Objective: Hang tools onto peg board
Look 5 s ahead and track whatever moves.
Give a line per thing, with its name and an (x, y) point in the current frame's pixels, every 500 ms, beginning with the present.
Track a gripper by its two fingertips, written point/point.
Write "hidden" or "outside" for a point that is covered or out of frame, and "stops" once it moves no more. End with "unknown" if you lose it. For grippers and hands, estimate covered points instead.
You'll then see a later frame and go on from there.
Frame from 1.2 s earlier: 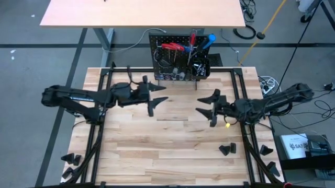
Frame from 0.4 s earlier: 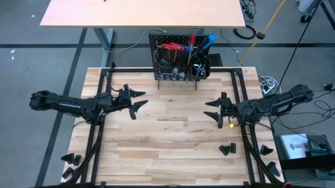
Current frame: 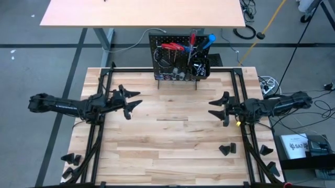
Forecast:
robot's left gripper: (141, 92)/(143, 100) (135, 92)/(138, 99) (131, 93)/(133, 100) (133, 99)/(135, 106) stops

